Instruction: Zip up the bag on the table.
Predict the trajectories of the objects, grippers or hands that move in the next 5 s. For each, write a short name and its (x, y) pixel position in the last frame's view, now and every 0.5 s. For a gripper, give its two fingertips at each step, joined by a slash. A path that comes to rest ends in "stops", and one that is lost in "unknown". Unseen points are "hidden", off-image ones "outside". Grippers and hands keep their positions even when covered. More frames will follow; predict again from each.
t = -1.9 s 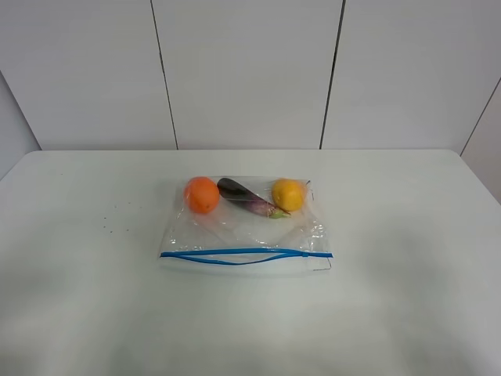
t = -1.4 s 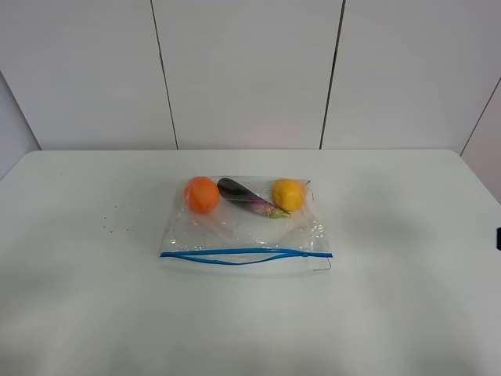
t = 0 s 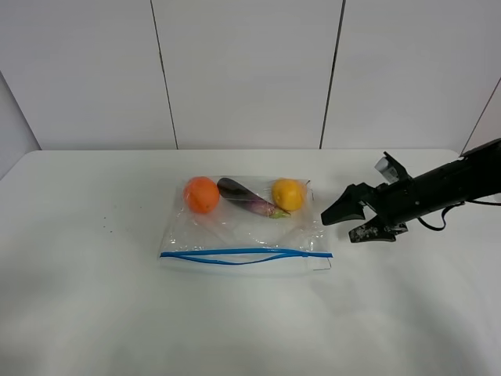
clear blue-zipper bag of produce: (245, 220) (245, 220) (245, 220) (243, 218) (237, 211) (232, 195) (232, 190) stops
right gripper: (323, 220)/(350, 237) (308, 224)/(332, 240) (294, 227)/(315, 244) (290, 232)/(307, 244) (295, 233)/(298, 239) (287, 207)/(288, 213) (287, 199)/(289, 204) stops

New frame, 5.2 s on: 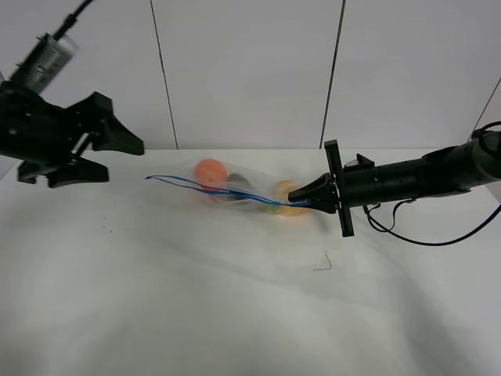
left gripper: (143, 149)/(108, 175) (255, 169)/(228, 210) (287, 178)/(271, 225) (285, 183)/(274, 217) (283, 188)/(278, 210) (277, 190)/(275, 200) (252, 176)/(251, 184) (203, 165)/(202, 171) (160, 167)/(159, 173) (152, 156)/(146, 168) (155, 125)/(138, 151)
right gripper: (288, 196)/(290, 201) (287, 189)/(289, 195) (287, 185)/(288, 191) (287, 186)/(288, 192) (287, 187)/(288, 193) (287, 187)/(288, 193) (287, 185)/(288, 192) (286, 185)/(288, 192) (285, 188)/(287, 195) stops

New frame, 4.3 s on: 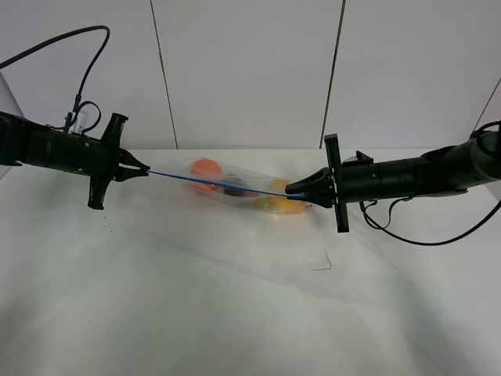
clear blue-zipper bag of produce: (232, 186) (231, 187) (231, 188) (231, 188) (230, 191) (229, 192) (229, 192) (229, 192) (229, 194) (229, 218) (229, 230)
left gripper: (150, 168)/(149, 174) (154, 136)/(141, 157) (145, 122)/(118, 147) (108, 157)/(61, 158) (102, 168)/(52, 169) (45, 236)/(10, 238) outside outside outside outside outside
right gripper: (285, 189)/(287, 196) (286, 190)/(287, 197) (287, 191)/(288, 197) (287, 192)/(288, 198) (287, 196)/(289, 203) (287, 197)/(289, 204) (287, 197)/(289, 204) (287, 197)/(289, 204) (286, 194)/(290, 207) (303, 188)/(329, 213) (355, 172)/(401, 182)

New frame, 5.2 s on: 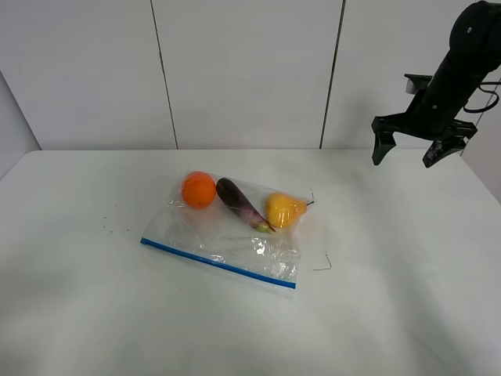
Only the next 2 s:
right gripper: (376, 164)/(427, 166) (408, 214)/(472, 217) outside outside outside

